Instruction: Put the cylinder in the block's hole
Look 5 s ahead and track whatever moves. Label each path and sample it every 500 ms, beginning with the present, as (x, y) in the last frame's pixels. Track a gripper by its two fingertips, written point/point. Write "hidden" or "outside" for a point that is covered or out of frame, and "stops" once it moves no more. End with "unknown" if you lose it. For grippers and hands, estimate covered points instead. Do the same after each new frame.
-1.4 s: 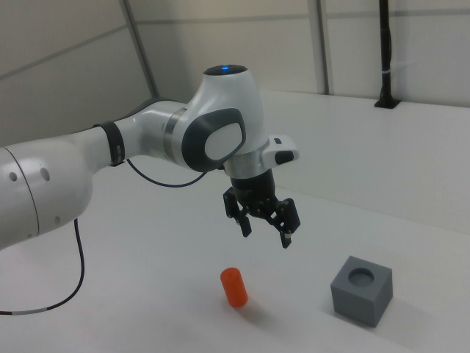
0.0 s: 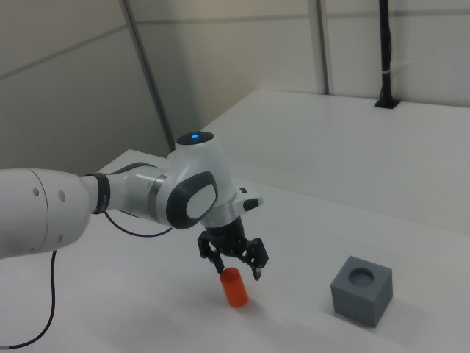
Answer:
orange cylinder: (234, 287) (237, 293) (239, 300) (238, 307) (236, 312) hidden hidden hidden hidden hidden hidden
gripper: (257, 278)/(223, 272) (246, 286)/(221, 283) (246, 287)/(223, 284) (257, 292)/(222, 290) (259, 294)/(223, 292) (286, 262)/(251, 256) (294, 253)/(258, 247) (293, 253)/(258, 246) (288, 250)/(253, 242) stops

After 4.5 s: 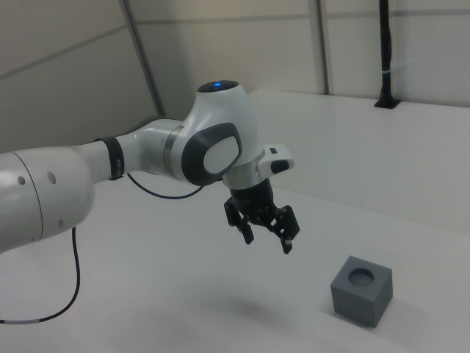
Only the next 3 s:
orange cylinder: hidden hidden (165, 342) (230, 294) (234, 292) (238, 290) (242, 288)

